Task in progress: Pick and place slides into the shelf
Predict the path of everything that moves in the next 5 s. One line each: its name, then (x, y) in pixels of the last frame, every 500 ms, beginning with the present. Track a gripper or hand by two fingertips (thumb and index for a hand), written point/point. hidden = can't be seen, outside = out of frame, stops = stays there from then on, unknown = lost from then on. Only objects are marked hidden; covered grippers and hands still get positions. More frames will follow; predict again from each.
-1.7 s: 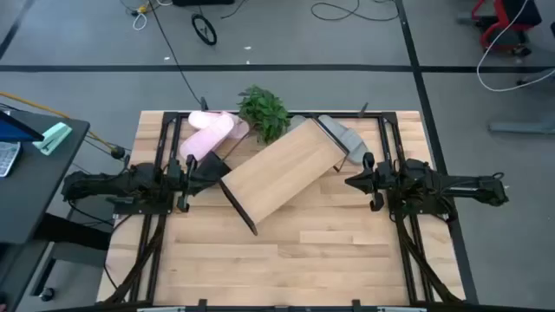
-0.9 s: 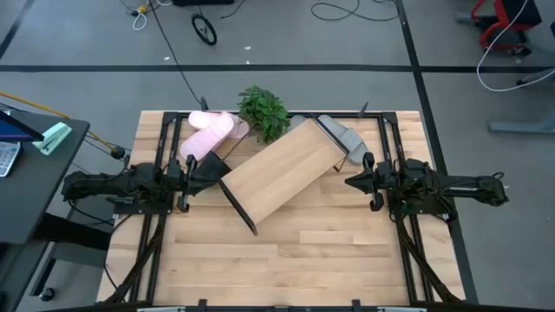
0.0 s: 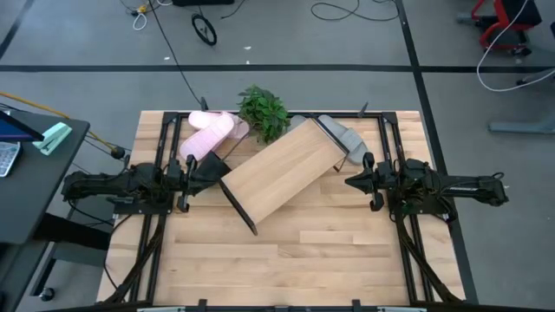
robot's left gripper: (215, 182)/(214, 184) (215, 182)/(214, 184) (215, 182)/(215, 184) (215, 182)/(215, 184) (215, 182)/(214, 184) (215, 182)/(214, 184) (215, 182)/(214, 183) (214, 175)/(214, 177) (203, 160)/(203, 162) (202, 151)/(203, 153) (212, 153)/(213, 156)
robot's right gripper: (344, 182)/(344, 181) (344, 182)/(344, 181) (344, 182)/(344, 181) (344, 182)/(344, 181) (344, 182)/(344, 181) (344, 182)/(344, 181) (345, 178)/(345, 177) (366, 149)/(367, 145) (371, 144)/(376, 138) (367, 142)/(373, 136) (372, 139)/(379, 134)

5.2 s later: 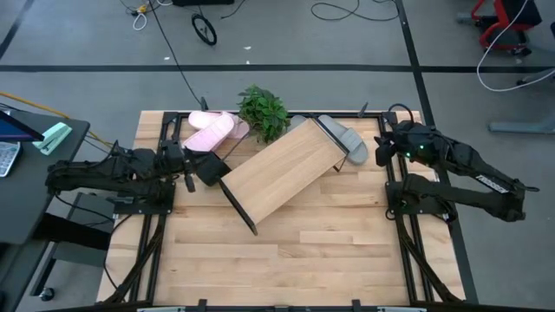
gray slide sandal: (343, 139) (343, 139) (343, 139) (343, 139) (343, 139) (343, 139) (343, 139) (343, 139) (344, 136) (345, 121) (349, 97)
robot's right gripper: (373, 138)/(380, 133) (370, 138)/(377, 133) (373, 135)/(381, 132) (368, 140)/(375, 139) (365, 143)/(372, 143) (359, 155)/(369, 155) (362, 156)/(373, 157) (357, 155)/(367, 158) (361, 152)/(362, 152) (367, 132)/(368, 132) (377, 108)/(378, 108)

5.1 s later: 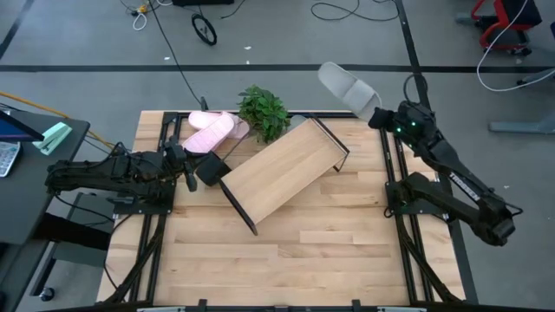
gray slide sandal: (350, 92) (342, 104) (330, 122) (318, 139) (309, 150) (311, 142) (315, 145) (317, 146) stops
robot's right gripper: (375, 108)/(376, 108) (369, 119)/(370, 119) (359, 138)/(359, 138) (338, 155)/(339, 155) (333, 167)/(334, 168) (335, 160)/(336, 160) (341, 160)/(342, 161) (341, 163)/(344, 163) (342, 166)/(346, 166) (339, 162)/(348, 163) (338, 162)/(349, 164)

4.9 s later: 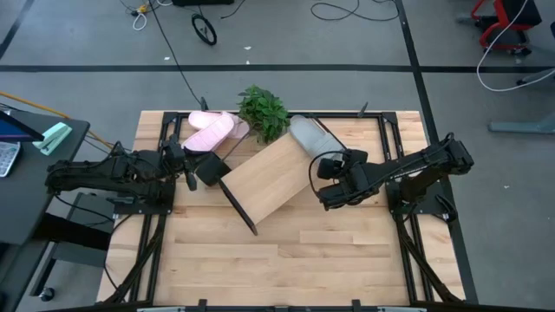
human hand: outside outside outside outside outside outside outside outside (362, 302)/(364, 284) (360, 296)/(364, 280) (357, 289)/(361, 273)
robot's left gripper: (210, 153)/(211, 154) (211, 153)/(211, 155) (211, 154)/(211, 155) (218, 151)/(219, 153) (232, 146)/(233, 148) (236, 153)/(236, 154) stops
robot's right gripper: (338, 162)/(349, 164) (337, 162)/(350, 164) (338, 162)/(352, 164) (353, 141)/(367, 138) (363, 142)/(376, 136) (365, 148)/(377, 139) (363, 128)/(374, 118) (332, 103)/(339, 94) (319, 87)/(325, 83) (322, 76)/(330, 71) (319, 86)/(326, 81)

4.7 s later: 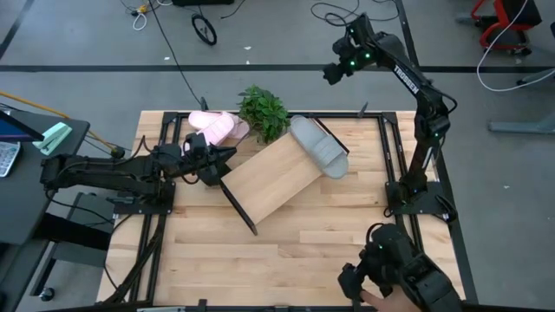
human hand: (360, 293)/(364, 277) (354, 286)/(359, 270) (349, 279)/(355, 263) (350, 278)/(356, 263) (350, 280)/(354, 266) (346, 284)/(350, 270) (343, 287)/(348, 272) (342, 290)/(347, 274) stops
robot's right gripper: (322, 78)/(330, 74) (317, 91)/(324, 88) (313, 99)/(320, 97) (315, 97)/(319, 95) (315, 104)/(320, 102) (310, 108)/(313, 105) (308, 112)/(311, 108) (307, 113)/(311, 108) (310, 120)/(313, 114) (308, 119)/(311, 113) (306, 118)/(308, 112)

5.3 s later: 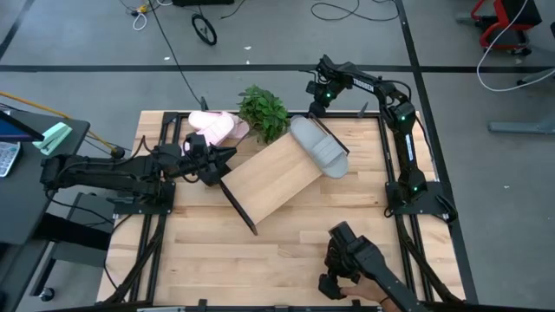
human hand: (340, 291)/(346, 275) (339, 291)/(345, 275) (341, 293)/(346, 277) (339, 292)/(345, 277) (338, 292)/(344, 276) (338, 290)/(344, 274) (336, 289)/(342, 273) (332, 288)/(338, 274) (332, 287)/(338, 273) (332, 284)/(337, 272) (332, 281)/(337, 269)

